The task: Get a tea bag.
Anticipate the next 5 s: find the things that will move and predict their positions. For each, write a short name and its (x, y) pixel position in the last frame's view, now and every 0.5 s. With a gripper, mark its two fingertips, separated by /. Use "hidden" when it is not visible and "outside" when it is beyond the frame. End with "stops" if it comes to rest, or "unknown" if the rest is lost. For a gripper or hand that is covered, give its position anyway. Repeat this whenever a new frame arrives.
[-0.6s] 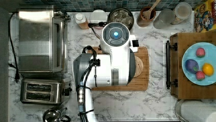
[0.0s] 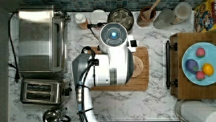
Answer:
gripper: (112, 54)/(109, 52) (113, 46)/(111, 44) (121, 36)/(115, 32) (127, 33)/(114, 24) (127, 28)/(113, 20) (128, 28)/(115, 20) (130, 24)/(118, 16) (125, 23)/(122, 21) (121, 18)/(119, 16) (121, 18)/(119, 16) (121, 31)/(118, 29)

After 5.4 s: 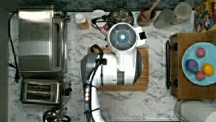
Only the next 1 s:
gripper: (120, 44)/(117, 42) (117, 49)/(114, 48) (117, 50)/(114, 48)

